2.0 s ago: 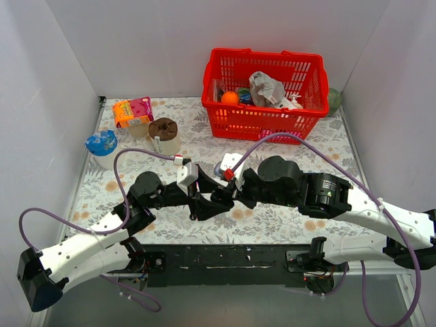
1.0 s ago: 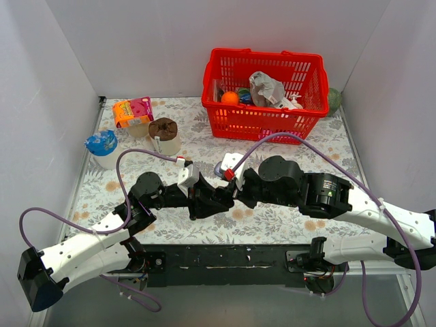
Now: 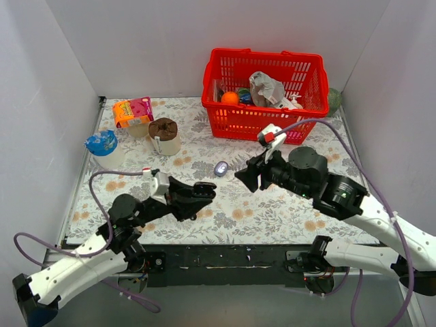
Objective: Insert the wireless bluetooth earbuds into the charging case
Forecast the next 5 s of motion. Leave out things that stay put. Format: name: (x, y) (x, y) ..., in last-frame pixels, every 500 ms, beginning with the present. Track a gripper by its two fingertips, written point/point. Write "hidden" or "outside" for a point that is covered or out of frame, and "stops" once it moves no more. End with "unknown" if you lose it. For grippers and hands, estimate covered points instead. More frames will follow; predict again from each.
black charging case: (204, 189) (177, 185) (166, 184) (162, 184) (163, 185) (163, 185) (164, 185) (165, 185) (174, 186) (201, 190) (219, 195)
black earbud: (193, 217) (193, 217) hidden hidden hidden hidden hidden hidden (203, 194) (226, 201) (241, 205)
robot's left gripper: (209, 191)/(212, 198) (183, 185)/(187, 191) (172, 185)/(176, 191) (169, 185)/(174, 190) (169, 185)/(174, 190) (170, 185)/(174, 191) (170, 185)/(175, 191) (170, 185)/(175, 191) (173, 185)/(178, 190) (201, 185)/(205, 191) (225, 201)/(225, 208)
robot's right gripper: (233, 173)/(244, 163) (215, 215)/(222, 208) (193, 220)/(197, 215) (188, 220)/(190, 215) (190, 219)/(193, 214) (192, 216)/(195, 211) (194, 212)/(196, 209) (195, 209)/(196, 208) (210, 200)/(210, 200) (241, 193)/(241, 193) (245, 211)/(245, 211)

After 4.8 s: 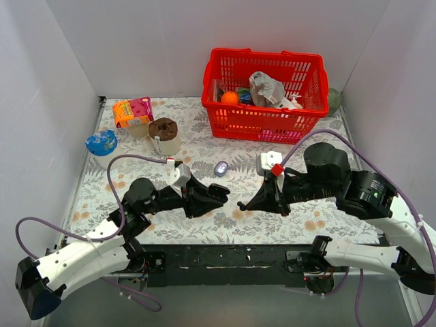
black charging case: (218, 192) (222, 201) (223, 209) (222, 209) (222, 208) (222, 206) (223, 204) (223, 203) (222, 206) (222, 207) (223, 204)
black earbud: (241, 205) hidden hidden hidden hidden hidden hidden hidden hidden (232, 213) (232, 211)
robot's left gripper: (221, 196)/(223, 203) (228, 210)/(226, 217) (227, 217)/(225, 224) (226, 218)/(224, 225) (226, 216)/(224, 223) (226, 215)/(224, 222) (227, 212)/(225, 219) (227, 210)/(226, 217) (226, 213)/(225, 220) (225, 216)/(224, 223) (226, 209)/(226, 215)
robot's right gripper: (246, 207)/(246, 207) (237, 214)/(237, 214) (230, 214)/(230, 214) (227, 212)/(227, 212) (226, 212)/(226, 212) (225, 209)/(225, 209) (224, 208)/(224, 208) (225, 208)/(225, 208) (225, 206)/(225, 206) (225, 205)/(225, 205) (226, 200)/(228, 195)

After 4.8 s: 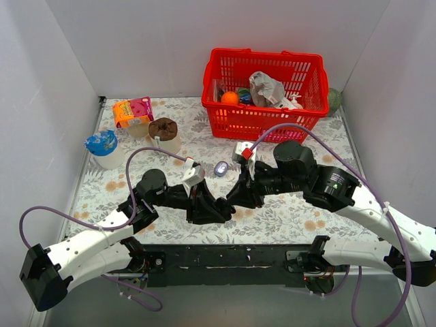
black charging case: (223, 206) (222, 200) (220, 193) (217, 187) (215, 183) (215, 183) (215, 183) (215, 185) (219, 189) (222, 193) (223, 195)
robot's left gripper: (226, 213)/(225, 220) (225, 207)/(227, 212) (224, 198)/(226, 203) (220, 189)/(223, 194) (219, 186)/(222, 191) (219, 186)/(222, 192) (219, 187)/(222, 192) (219, 188)/(222, 194) (223, 192)/(224, 198) (229, 202)/(228, 209) (231, 203)/(229, 210)
robot's right gripper: (225, 201)/(226, 197) (229, 197)/(233, 191) (224, 200)/(232, 195) (222, 185)/(235, 184) (220, 183)/(230, 183) (216, 182)/(225, 182) (219, 182)/(223, 182) (220, 182)/(222, 182) (220, 182)/(221, 181) (225, 195)/(225, 193) (227, 193)/(227, 190)

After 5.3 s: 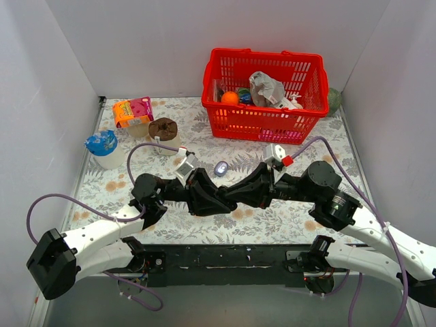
black charging case: (225, 195) (226, 195) (226, 193) (227, 193) (228, 195) (228, 192) (224, 191) (197, 197) (177, 190) (172, 190) (172, 191)
robot's left gripper: (233, 203)/(230, 210) (233, 204)/(231, 210) (233, 202)/(231, 209) (234, 202)/(232, 208) (234, 204)/(232, 210) (235, 201)/(233, 207) (233, 199)/(231, 206) (204, 200)/(205, 208) (183, 191)/(186, 198) (178, 192)/(181, 198) (178, 193)/(182, 198)
robot's right gripper: (225, 193)/(225, 190) (224, 194)/(225, 192) (225, 196)/(226, 193) (227, 196)/(227, 193) (226, 198)/(226, 195) (228, 202)/(229, 190) (232, 197)/(235, 182) (229, 176)/(237, 168) (207, 191)/(209, 190) (196, 194)/(196, 194) (197, 193)/(197, 193)

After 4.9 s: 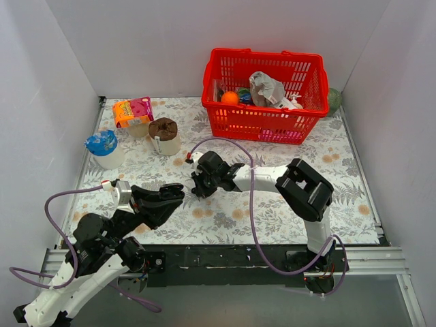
black charging case: (172, 191) (172, 191) (172, 191) (173, 191) (174, 190) (175, 190) (176, 191) (176, 191) (176, 190) (181, 183) (190, 175)
black earbud: (194, 191) (192, 190) (191, 188) (191, 188) (190, 188) (189, 189) (190, 190) (194, 192) (206, 195) (215, 202) (219, 205)
robot's left gripper: (178, 193)/(182, 198) (178, 193)/(182, 199) (179, 193)/(182, 199) (179, 193)/(183, 199) (180, 193)/(184, 198) (181, 193)/(184, 198) (181, 193)/(185, 199) (182, 194)/(185, 199) (182, 193)/(185, 199) (188, 182)/(192, 187) (194, 177)/(198, 182)
robot's right gripper: (197, 194)/(197, 194) (190, 192)/(190, 192) (190, 174)/(194, 171) (195, 182)/(201, 177) (190, 186)/(196, 181) (190, 186)/(194, 182) (190, 187)/(191, 186) (193, 189)/(193, 189) (206, 193)/(206, 193) (221, 164)/(221, 164) (225, 192)/(232, 187)

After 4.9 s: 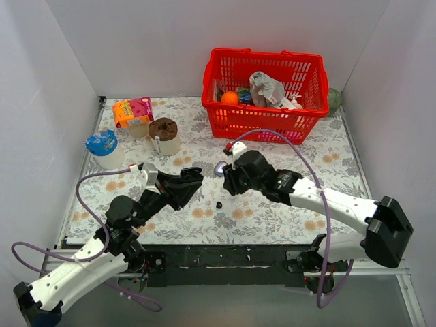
black charging case: (191, 174) (180, 179) (178, 181) (178, 183) (177, 183) (176, 183) (175, 184) stops
robot's left gripper: (196, 177)/(201, 181) (185, 181)/(189, 186) (184, 184)/(189, 188) (185, 185)/(189, 190) (184, 185)/(188, 190) (181, 186)/(185, 190) stops
robot's right gripper: (224, 185)/(231, 181) (224, 203)/(231, 199) (225, 203)/(225, 203) (220, 206)/(220, 206) (214, 208)/(216, 207) (217, 203)/(219, 202) (213, 213)/(213, 213) (208, 210)/(208, 210) (210, 202)/(210, 202) (205, 196)/(206, 196) (208, 189)/(211, 185)

